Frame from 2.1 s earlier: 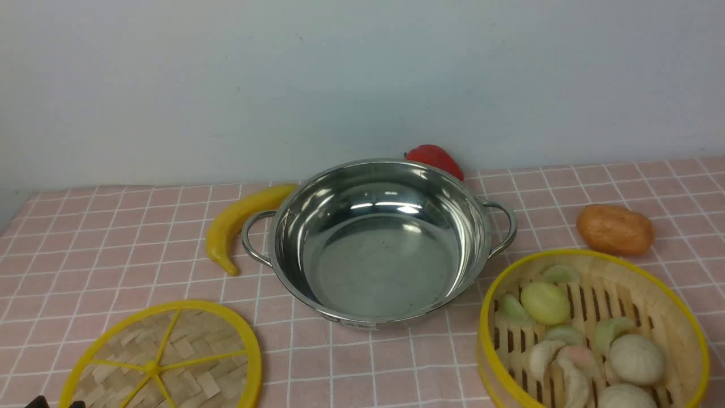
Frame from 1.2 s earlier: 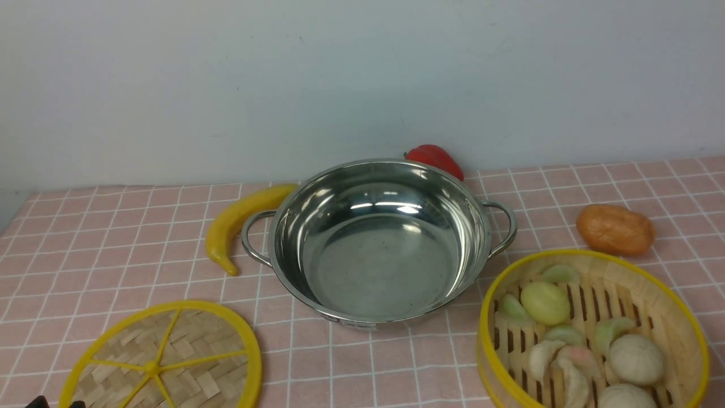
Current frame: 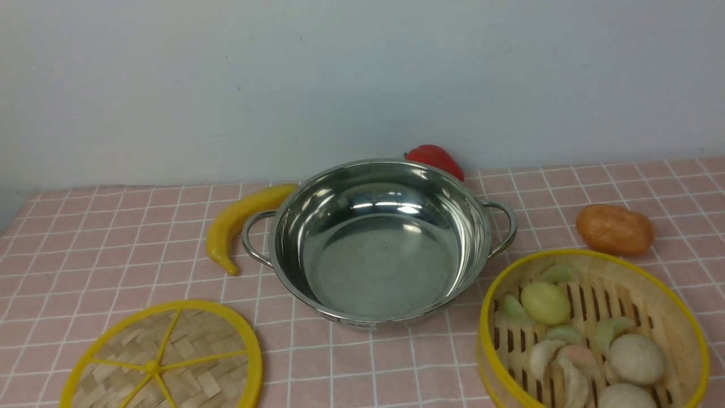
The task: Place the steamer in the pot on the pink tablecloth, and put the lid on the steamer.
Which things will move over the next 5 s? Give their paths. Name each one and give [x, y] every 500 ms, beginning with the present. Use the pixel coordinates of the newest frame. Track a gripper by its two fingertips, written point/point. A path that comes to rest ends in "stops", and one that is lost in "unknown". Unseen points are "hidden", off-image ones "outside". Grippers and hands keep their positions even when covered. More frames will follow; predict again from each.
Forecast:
yellow-rimmed bamboo steamer with dumplings: [592, 343] [592, 343] [593, 343] [600, 340] [615, 305] [450, 178] [381, 195] [373, 229] [374, 235] [375, 241] [375, 241]
robot's left gripper: outside [71, 349]/[103, 353] [90, 352]/[120, 356] [98, 334]/[127, 338] [95, 333]/[124, 337] [26, 387]/[58, 381] [42, 399]/[72, 391] [44, 393]/[74, 384] [51, 390]/[81, 383] [85, 366]/[112, 362] [149, 350]/[172, 348]
robot's right gripper: outside outside [692, 313]/[719, 319] [686, 345]/[692, 346] outside [483, 134]/[488, 134] [449, 157]/[454, 157] [429, 199]/[433, 198] [430, 211]/[436, 211] [419, 161]/[455, 157] [454, 21]/[501, 16]

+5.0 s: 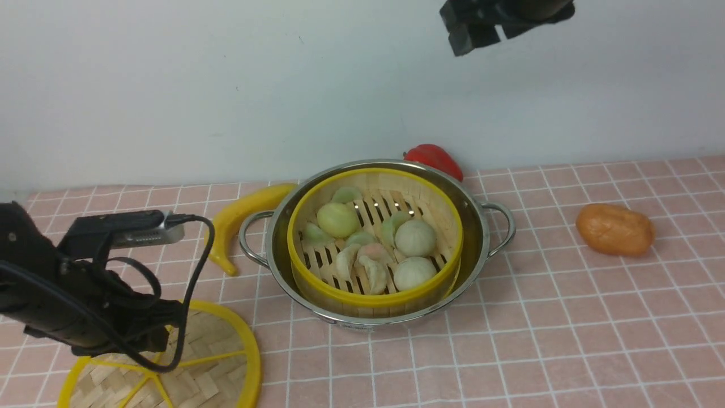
woven bamboo lid with yellow spokes: [160, 372] [155, 369] [150, 365] [162, 271] [338, 198] [373, 213] [381, 203] [384, 170] [370, 164] [370, 203] [371, 226]
robot's left gripper: [146, 351]/[170, 350] [142, 372]/[166, 372] [146, 373]/[159, 372] [92, 193]/[108, 194] [350, 189]/[360, 195] [373, 202]/[382, 208] [381, 181]/[391, 187] [379, 126]/[390, 132] [367, 171]/[378, 177] [366, 214]/[376, 220] [370, 206]/[380, 213]
robot's right gripper: [451, 25]/[498, 20] [479, 26]/[525, 21] [484, 26]/[529, 20] outside outside outside outside outside outside outside outside

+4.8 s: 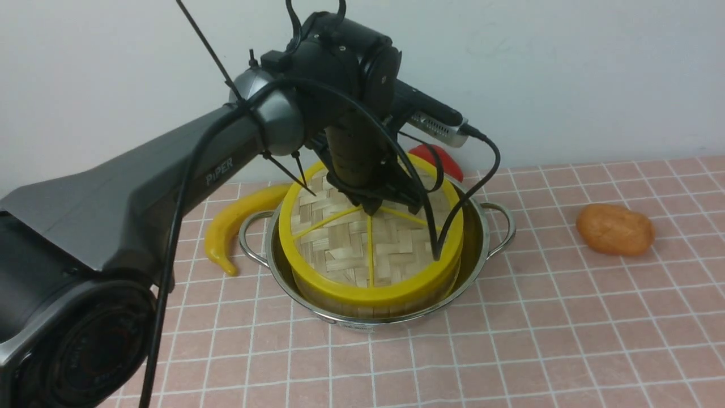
robot's left gripper: [369, 211]/[378, 218] [371, 208]/[380, 215] [375, 213]/[384, 219] [376, 211]/[388, 220] [353, 66]/[409, 98] outside outside [26, 38]/[30, 39] outside/[3, 353] outside outside/[1, 374]

